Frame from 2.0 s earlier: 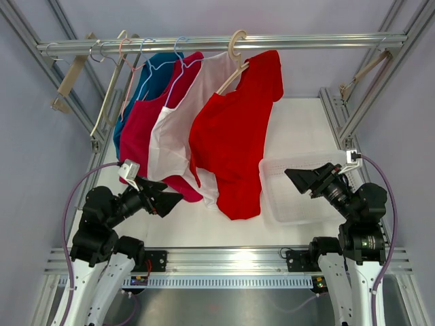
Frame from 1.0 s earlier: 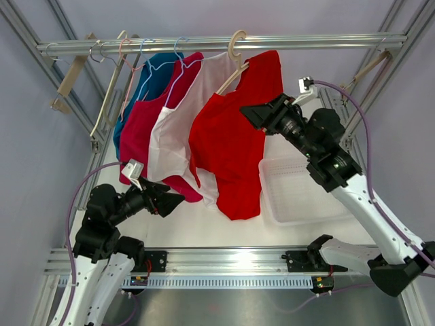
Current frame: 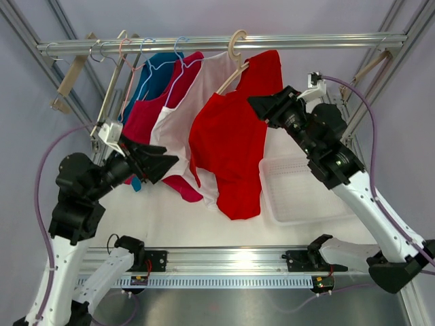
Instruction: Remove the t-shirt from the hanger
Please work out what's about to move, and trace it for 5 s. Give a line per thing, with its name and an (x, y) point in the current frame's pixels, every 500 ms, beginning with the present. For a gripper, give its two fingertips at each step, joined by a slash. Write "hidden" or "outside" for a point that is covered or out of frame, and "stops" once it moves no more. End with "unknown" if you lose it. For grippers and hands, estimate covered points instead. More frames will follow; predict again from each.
red t-shirt: (237, 136) (237, 136) (237, 136) (237, 136) (235, 138) (236, 134) (228, 137) (227, 136) (222, 141) (222, 146) (226, 144)
beige plastic hanger: (235, 84) (235, 84) (235, 84) (235, 84) (238, 87) (229, 83) (219, 89) (214, 95) (209, 102) (205, 103) (194, 109)
robot's left gripper: (167, 148)/(179, 156) (209, 80)/(223, 87) (218, 69)/(234, 77) (229, 76)/(236, 80) (236, 79)/(236, 80) (230, 73)/(230, 73) (220, 81)/(221, 81) (216, 85)/(217, 85) (208, 92)/(208, 92) (207, 90)/(207, 90) (195, 89)/(196, 89)
robot's right gripper: (250, 98)/(257, 101) (261, 143)/(269, 142) (276, 159)/(283, 156) (273, 162)/(281, 158) (266, 165)/(277, 159) (253, 164)/(266, 157) (214, 168)/(229, 153) (187, 178)/(204, 163) (186, 184)/(186, 184) (180, 216)/(180, 216) (206, 220)/(206, 220)

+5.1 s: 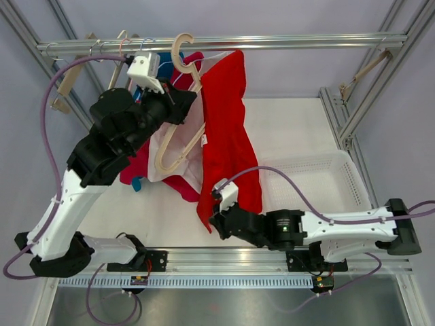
red t-shirt: (226, 144) (211, 139) (221, 161) (222, 175) (228, 169) (254, 131) (332, 103) (289, 162) (301, 188) (296, 190) (296, 190)
beige plastic hanger: (192, 110) (153, 137) (165, 167) (172, 179) (168, 181) (157, 175) (155, 179) (165, 181) (176, 170) (201, 148) (237, 126)
robot's left gripper: (192, 92)/(193, 92) (140, 129)/(140, 129) (159, 158)/(159, 158) (166, 174)/(166, 174) (163, 176)/(164, 176) (145, 167)/(146, 168) (146, 172)/(146, 172) (156, 173)/(157, 173) (171, 161)/(172, 161) (196, 140)/(196, 140) (239, 118)/(239, 118)
robot's right gripper: (211, 218)/(211, 218) (257, 158)/(257, 158) (260, 145)/(260, 145) (237, 166)/(253, 149) (241, 172)/(241, 172) (272, 101)/(272, 101) (359, 38)/(359, 38) (312, 121)/(312, 121) (327, 163)/(328, 163) (300, 171)/(324, 182) (335, 167)/(342, 170)

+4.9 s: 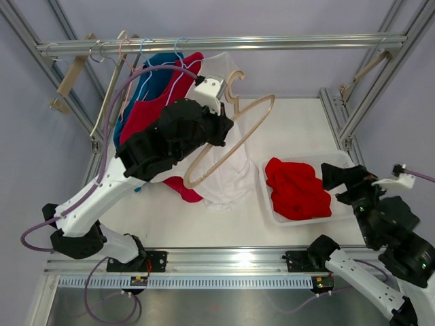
beige plastic hanger: (229, 132) (261, 106) (270, 89) (271, 83) (271, 82) (269, 82) (269, 77) stops
robot's left gripper: (232, 122)/(232, 122) (266, 93)/(267, 93) (272, 79)/(273, 80) (271, 75)/(272, 75) (271, 75)/(271, 75) (269, 75)/(270, 75) (264, 79)/(271, 81) (243, 75)/(256, 79) (170, 76)/(186, 76) (165, 84)/(180, 85) (175, 86)/(179, 87)
robot's right gripper: (324, 163)/(344, 173) (321, 176)/(321, 176) (311, 179)/(311, 179) (305, 179)/(305, 179) (303, 179)/(303, 179) (302, 179)/(302, 179) (300, 179)/(301, 179) (295, 177)/(295, 177) (288, 175)/(288, 175) (284, 176)/(285, 176) (282, 176)/(282, 176)

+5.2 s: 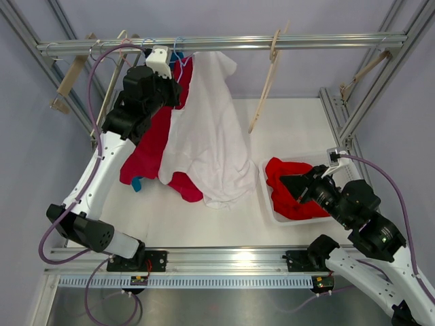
white t-shirt: (208, 139) (204, 145) (197, 149) (197, 144) (192, 154) (186, 167) (181, 163) (177, 138) (172, 140) (171, 169) (170, 189)
light blue wire hanger: (188, 86) (184, 92) (182, 93) (185, 87) (173, 110) (163, 126) (155, 126) (143, 111) (129, 134) (122, 181) (126, 197)
robot's left gripper: (180, 88)/(180, 88) (179, 89)/(179, 89) (177, 85)/(177, 85) (185, 72)/(185, 72) (167, 105)/(167, 105) (150, 121)/(150, 121) (149, 127)/(149, 127) (134, 103)/(134, 103) (98, 143)/(98, 143) (106, 182)/(106, 182) (101, 199)/(101, 199)
robot's right gripper: (280, 176)/(281, 176) (265, 176)/(269, 174) (224, 181)/(233, 173) (222, 178)/(232, 170) (181, 194)/(200, 176) (149, 222)/(159, 207) (144, 236)/(144, 236) (177, 255)/(177, 255) (210, 187)/(210, 187) (201, 160)/(201, 159) (182, 182)/(192, 165)

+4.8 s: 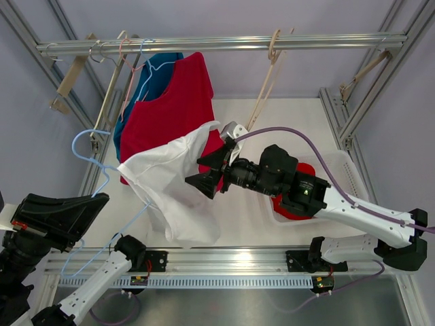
white t-shirt: (175, 184) (161, 198) (200, 174) (303, 141) (299, 147) (303, 167) (299, 183) stops
light blue wire hanger: (128, 196) (123, 199) (117, 192) (122, 182) (128, 182) (134, 179) (141, 162) (168, 137) (203, 114) (226, 87) (236, 84)
robot's left gripper: (105, 195)/(105, 195) (99, 200)/(99, 200) (96, 192)/(96, 192) (103, 184)/(103, 184) (110, 183)/(110, 183) (116, 177)/(116, 177) (131, 154)/(131, 154) (167, 127)/(167, 127) (202, 106)/(202, 106) (231, 78)/(231, 78) (238, 77)/(238, 77)
robot's right gripper: (187, 178)/(198, 160) (175, 190)/(177, 185) (224, 150)/(224, 150) (305, 76)/(305, 76) (324, 87)/(324, 87) (355, 113)/(355, 113) (328, 154)/(328, 154) (315, 178)/(317, 180) (325, 176)/(342, 188) (306, 180)/(324, 185) (300, 180)/(318, 184)

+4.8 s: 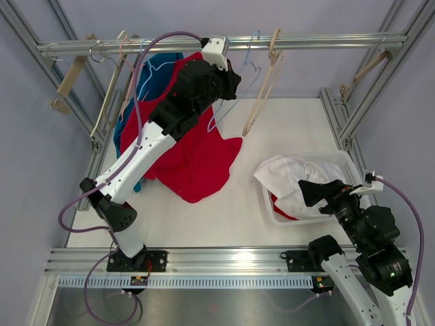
light blue wire hanger: (237, 83) (235, 86) (247, 86) (252, 80) (248, 80) (252, 79) (249, 79) (256, 78) (254, 78) (251, 79) (250, 79)
crimson t-shirt: (181, 137) (181, 137) (181, 137) (181, 137) (181, 137) (185, 135) (186, 136) (183, 139) (180, 148) (176, 156) (170, 171)
light blue wire hanger: (156, 87) (156, 87) (156, 87) (156, 87) (156, 87) (156, 86) (156, 85) (154, 93) (146, 113) (140, 129) (138, 136)
robot's left gripper: (238, 77)/(238, 77) (236, 82)/(237, 82) (206, 87)/(226, 92) (122, 93)/(144, 91) (137, 93)/(154, 93) (148, 87)/(149, 87) (152, 87)/(152, 87) (149, 93)/(149, 93) (145, 122)/(145, 122) (133, 138)/(133, 138) (133, 136)/(133, 136)
robot's right gripper: (301, 180)/(319, 184) (297, 182)/(315, 184) (295, 181)/(313, 183) (288, 180)/(304, 180) (284, 183)/(301, 182) (282, 184)/(298, 182) (274, 183)/(288, 180) (258, 182)/(269, 174) (177, 216)/(193, 195) (146, 227)/(165, 204) (147, 235)/(147, 235)

